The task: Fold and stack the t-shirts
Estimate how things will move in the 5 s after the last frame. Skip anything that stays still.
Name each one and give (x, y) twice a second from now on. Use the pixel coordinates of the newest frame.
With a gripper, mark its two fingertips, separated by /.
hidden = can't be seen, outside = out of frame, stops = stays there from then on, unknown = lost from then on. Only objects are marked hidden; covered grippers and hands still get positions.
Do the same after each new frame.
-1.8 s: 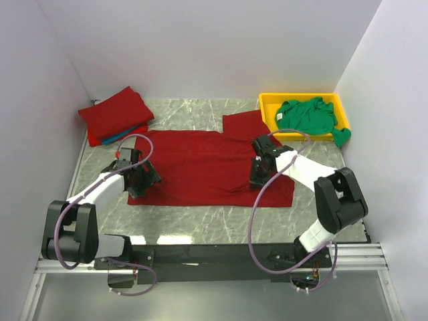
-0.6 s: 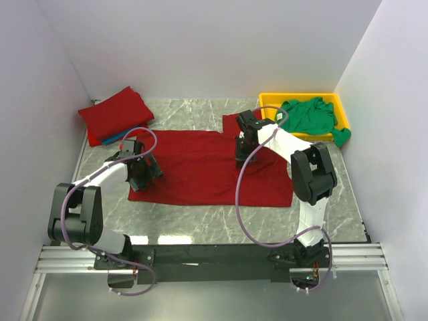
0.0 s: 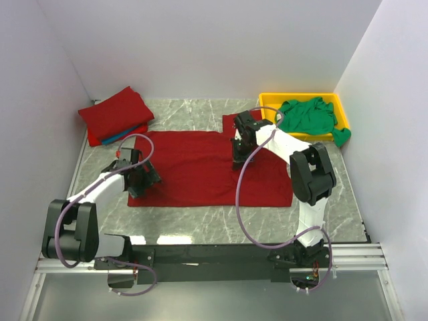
dark red t-shirt: (215, 167) (215, 167) (214, 168) (214, 170) (214, 178) (215, 187) (215, 189) (214, 191) (212, 196) stops
robot's left gripper: (146, 192)/(161, 181) (143, 195)/(158, 183) (152, 181)/(167, 170) (156, 184)/(170, 172) (148, 201)/(161, 186) (144, 206)/(157, 190) (149, 190)/(163, 176) (144, 196)/(159, 182) (138, 208)/(152, 192) (128, 171)/(144, 157) (132, 151)/(143, 144)
robot's right gripper: (233, 169)/(233, 169) (223, 165)/(239, 165) (244, 169)/(261, 173) (247, 179)/(264, 183) (249, 191)/(265, 197) (255, 207)/(272, 214) (253, 189)/(270, 194) (251, 195)/(267, 200) (250, 200)/(266, 206) (245, 169)/(262, 174) (237, 131)/(250, 134)

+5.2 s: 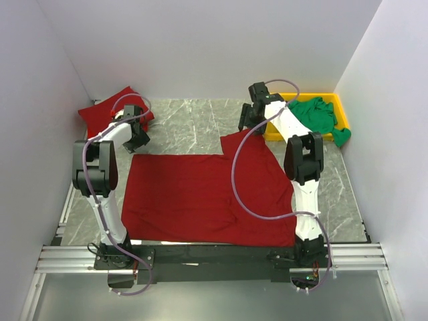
robot's left gripper: (135, 150)/(144, 144) (134, 156)/(144, 149) (132, 157)/(142, 150) (133, 157)/(141, 152) (135, 157)/(137, 156) (132, 157)/(132, 157) (131, 158)/(131, 158) (131, 157)/(131, 157) (135, 155)/(135, 155) (136, 153)/(136, 153) (133, 149)/(133, 149)
robot's right gripper: (240, 131)/(254, 134) (245, 123)/(258, 127) (246, 125)/(259, 128) (246, 124)/(260, 127) (246, 124)/(260, 127) (246, 124)/(260, 128) (245, 124)/(259, 128) (245, 126)/(259, 129) (248, 126)/(257, 128) (253, 129)/(253, 129) (254, 131)/(254, 131)

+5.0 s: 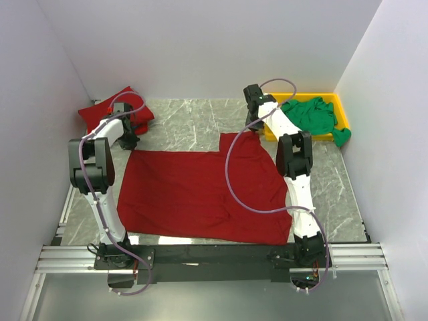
dark red t-shirt: (207, 193) (203, 181) (203, 179) (202, 184) (200, 188) (199, 191) (198, 193) stops
robot's left gripper: (133, 148)/(133, 148) (138, 130)/(138, 130) (140, 138)/(140, 138) (134, 143)/(134, 143) (130, 144)/(130, 144) (128, 147)/(128, 147) (125, 155)/(125, 155) (106, 163)/(120, 153) (134, 162)/(148, 154) (139, 166)/(152, 158) (139, 166)/(152, 158)
robot's right gripper: (254, 130)/(254, 130) (258, 116)/(258, 116) (260, 108)/(260, 108) (247, 139)/(247, 139) (247, 158)/(247, 158) (250, 176)/(250, 176) (252, 190)/(252, 190) (249, 217)/(253, 218) (235, 209)/(249, 212) (233, 194)/(244, 196) (231, 196)/(237, 197)

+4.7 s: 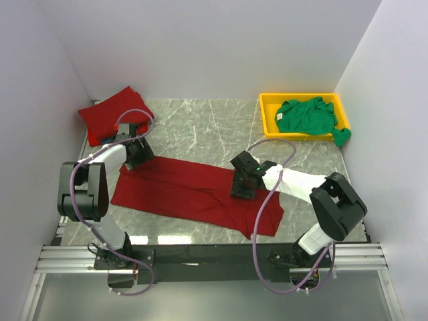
robot's right gripper: (231, 196)/(240, 198) (231, 198)/(232, 198) (215, 193)/(215, 193) (211, 208)/(211, 208) (203, 204)/(215, 202) (214, 191)/(225, 191) (217, 205)/(228, 205) (216, 214)/(227, 213) (210, 222)/(220, 221) (225, 201)/(236, 202) (267, 178)/(279, 183)

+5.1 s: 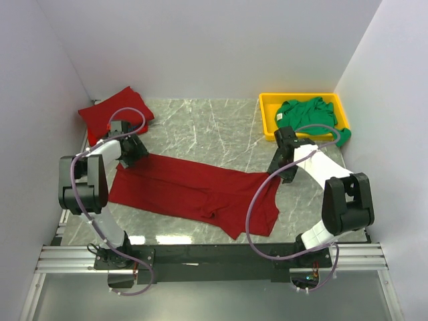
dark red t-shirt: (197, 195) (197, 195) (197, 195) (197, 192) (197, 190) (198, 190) (198, 190) (195, 187) (184, 183) stops
robot's left gripper: (135, 164)/(147, 156) (135, 163)/(147, 155) (134, 163)/(146, 153) (133, 162)/(145, 152) (122, 152)/(137, 141) (139, 152)/(155, 142) (151, 158)/(165, 149) (144, 162)/(158, 152) (133, 177)/(148, 166) (130, 173)/(146, 162) (140, 182)/(156, 172)
robot's right gripper: (271, 177)/(282, 182) (270, 172)/(281, 178) (275, 180)/(275, 180) (275, 176)/(276, 176) (279, 172)/(288, 175) (269, 166)/(279, 169) (244, 184)/(254, 187) (238, 178)/(247, 181) (225, 156)/(234, 158) (223, 145)/(233, 147) (227, 169)/(236, 170)

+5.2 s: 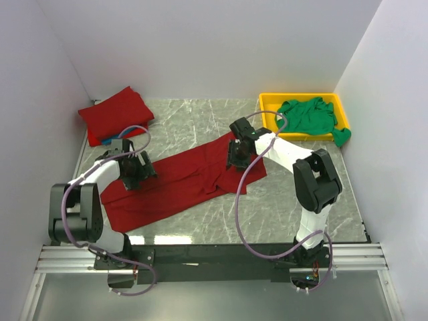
dark red t-shirt: (181, 181) (182, 179) (182, 176) (184, 176) (184, 176) (185, 176) (189, 177) (194, 177) (197, 176) stops
robot's left gripper: (142, 186)/(158, 176) (144, 186)/(160, 177) (151, 190)/(165, 181) (150, 186)/(165, 177) (148, 191)/(162, 180) (153, 192)/(168, 182) (161, 200)/(176, 189) (168, 207)/(182, 196) (174, 204)/(189, 193) (170, 210)/(186, 200) (175, 213)/(190, 203)
robot's right gripper: (227, 169)/(236, 171) (230, 171)/(238, 173) (230, 149)/(238, 152) (225, 131)/(232, 134) (213, 163)/(222, 165) (218, 165)/(226, 167) (228, 156)/(236, 159) (227, 145)/(234, 148) (227, 139)/(236, 143) (222, 135)/(233, 140) (224, 148)/(235, 152)

